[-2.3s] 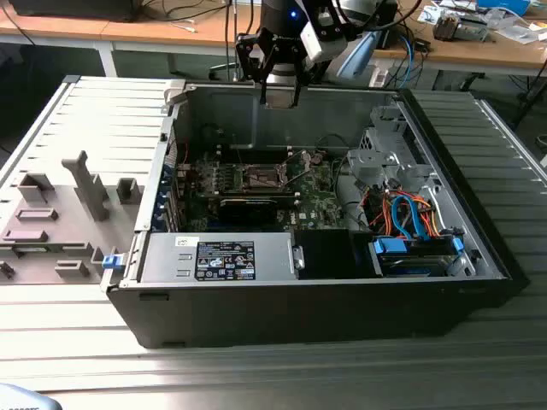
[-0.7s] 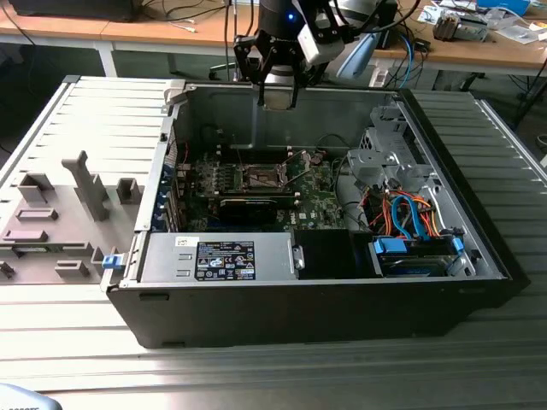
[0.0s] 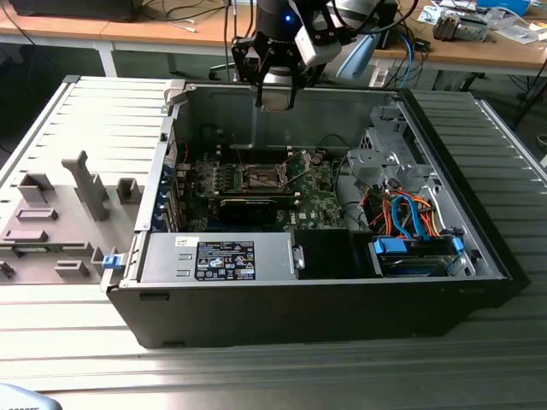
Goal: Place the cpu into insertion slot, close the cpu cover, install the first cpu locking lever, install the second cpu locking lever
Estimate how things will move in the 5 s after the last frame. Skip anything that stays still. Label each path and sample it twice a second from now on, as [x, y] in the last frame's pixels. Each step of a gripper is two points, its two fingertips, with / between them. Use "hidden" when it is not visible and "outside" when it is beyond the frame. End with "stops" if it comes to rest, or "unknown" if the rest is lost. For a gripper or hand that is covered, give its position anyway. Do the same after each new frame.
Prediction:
silver CPU chip: [275, 102] [275, 104] [274, 106] [274, 107] [274, 109] [273, 110] [273, 112] [273, 113] stops
gripper: [288, 110]/[261, 108] [287, 112]/[260, 111] [287, 114]/[260, 113] [287, 115]/[260, 114] [287, 117]/[260, 115] [287, 118]/[260, 117] [286, 119]/[260, 118] [286, 121]/[260, 119] stops

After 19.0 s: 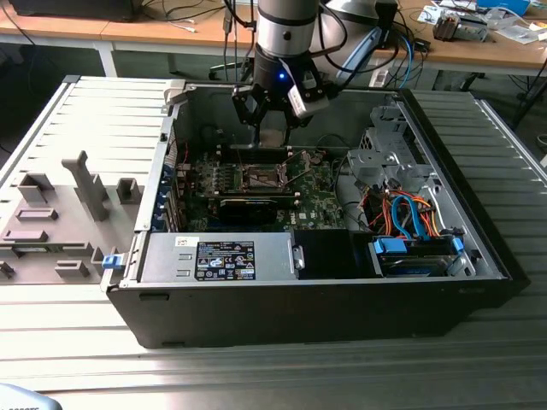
silver CPU chip: [272, 138] [272, 140] [272, 142] [273, 144] [273, 145] [273, 147] stops

